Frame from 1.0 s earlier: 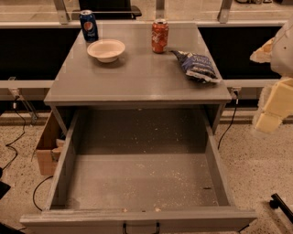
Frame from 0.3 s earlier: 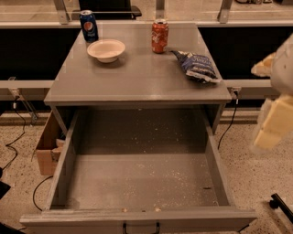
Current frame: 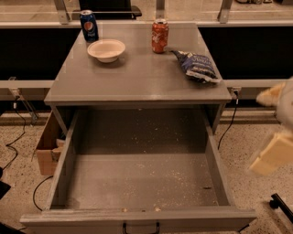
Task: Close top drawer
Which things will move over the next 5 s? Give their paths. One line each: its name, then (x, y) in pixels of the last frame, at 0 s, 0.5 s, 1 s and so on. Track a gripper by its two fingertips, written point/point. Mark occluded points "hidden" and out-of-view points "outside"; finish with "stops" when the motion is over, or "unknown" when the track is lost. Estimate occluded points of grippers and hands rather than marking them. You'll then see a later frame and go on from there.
grey top drawer: (141, 168) (141, 168) (141, 168) (141, 168) (141, 168) (141, 163) (141, 156) (141, 137) (141, 131) (141, 131) (141, 123)
white gripper with yellow fingers: (257, 99)/(250, 171) (245, 162)/(239, 197) (237, 229)/(240, 232) outside (230, 232)/(231, 232) (216, 226)/(215, 232) (212, 218)/(210, 225) (203, 202)/(203, 208) (200, 197)/(201, 202) (194, 181)/(195, 186) (191, 171)/(192, 175)

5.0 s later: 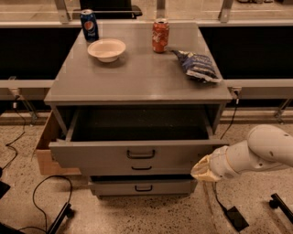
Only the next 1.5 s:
grey top drawer: (141, 123) (141, 116) (141, 110) (141, 109)
white gripper with yellow fingers: (191, 171)/(192, 175) (187, 155)/(188, 159) (188, 145)/(189, 148) (189, 141)/(190, 144)

